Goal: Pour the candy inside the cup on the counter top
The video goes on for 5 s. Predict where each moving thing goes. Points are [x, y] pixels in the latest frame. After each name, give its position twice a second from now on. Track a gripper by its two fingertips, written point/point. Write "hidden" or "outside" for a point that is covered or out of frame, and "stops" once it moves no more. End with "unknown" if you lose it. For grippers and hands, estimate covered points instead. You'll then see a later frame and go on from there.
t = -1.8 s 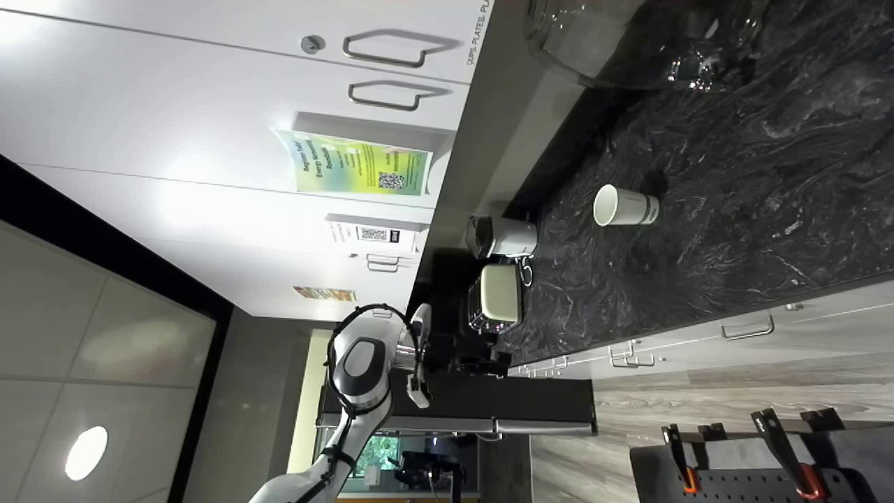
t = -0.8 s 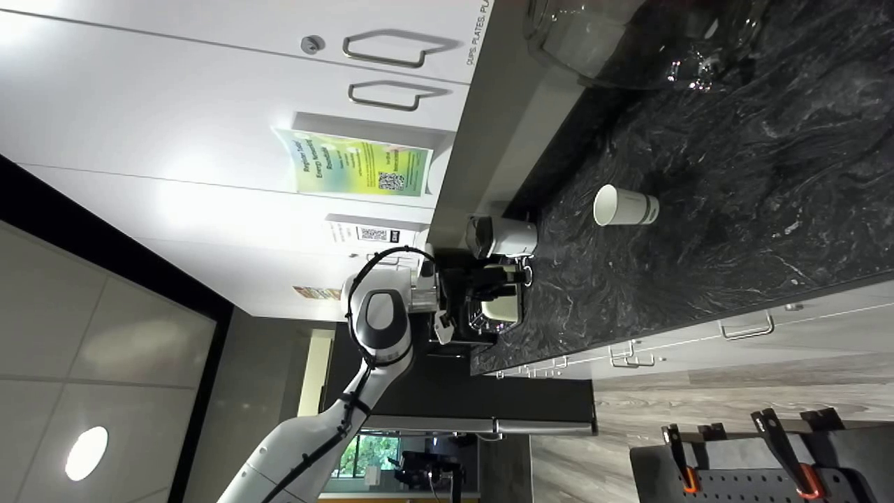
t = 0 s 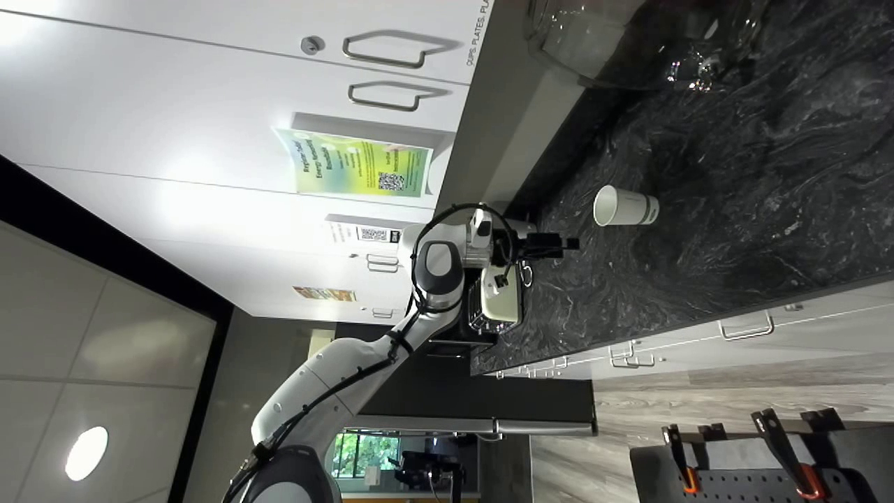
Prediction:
gripper: [576, 243]/[561, 253] [575, 241]/[560, 251] [584, 225]/[566, 236] [599, 212]/[579, 223] [614, 206]/[592, 216] [625, 198]/[601, 208] [634, 190]/[613, 199] [636, 190]/[629, 193] [623, 189]/[622, 190] [605, 190]/[605, 190] [591, 212]/[591, 212]

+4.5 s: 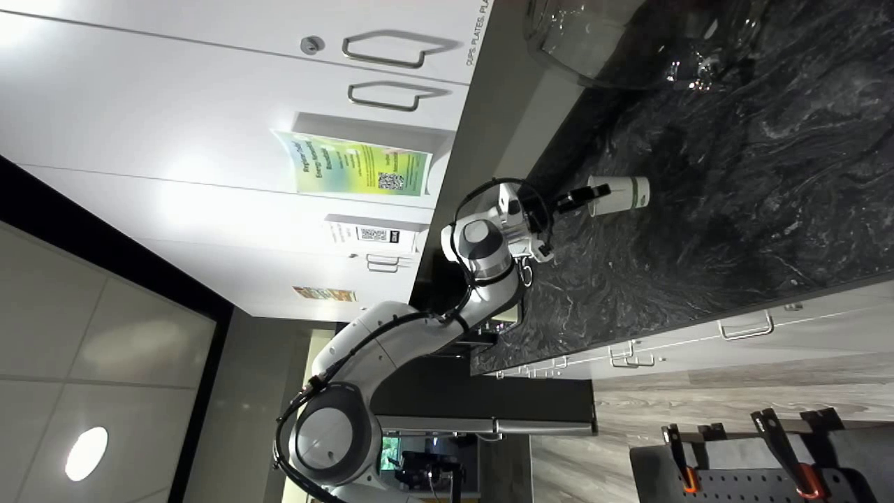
white paper cup with green stripe: [617, 194] [612, 211] [606, 228] [598, 232] [590, 230] [579, 231] [565, 237] [550, 239] [556, 237] [592, 229] [614, 224]
green wrapped candy: hidden hidden hidden hidden hidden hidden [645, 220] [638, 203] stops
red and white wrapped candy: hidden hidden hidden hidden hidden hidden [650, 249] [664, 261] stops
red and white wrapped candy: hidden hidden hidden hidden hidden hidden [608, 242] [639, 234] [638, 232] [638, 232] hidden
green and white wrapped candy: hidden hidden hidden hidden hidden hidden hidden hidden [611, 249] [599, 271] [599, 271]
green and white wrapped candy: hidden hidden hidden hidden hidden hidden hidden hidden [637, 281] [636, 302] [638, 298]
gripper: [607, 189]/[606, 189] [592, 210]/[592, 210] [586, 224]/[587, 224] [574, 229]/[575, 229] [565, 227]/[567, 227] [554, 227]/[557, 227] [542, 228]/[545, 229] [528, 229]/[531, 230] [526, 228]/[529, 229] [575, 214]/[576, 215] [598, 210]/[599, 211]

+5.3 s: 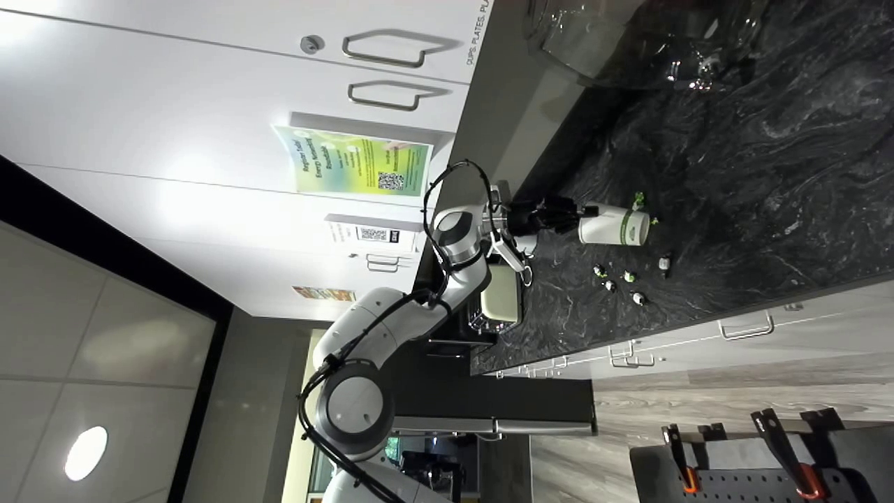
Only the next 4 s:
white paper cup with green stripe: [613, 226] [608, 213] [605, 211] [608, 205] [612, 197] [623, 188] [641, 175] stops
gripper: [598, 212]/[598, 213] [595, 202]/[595, 203] [596, 196]/[595, 198] [600, 198]/[599, 199] [605, 191]/[603, 192] [625, 178]/[623, 178] [645, 166]/[644, 167] [658, 157]/[644, 163] [648, 158]/[617, 172]

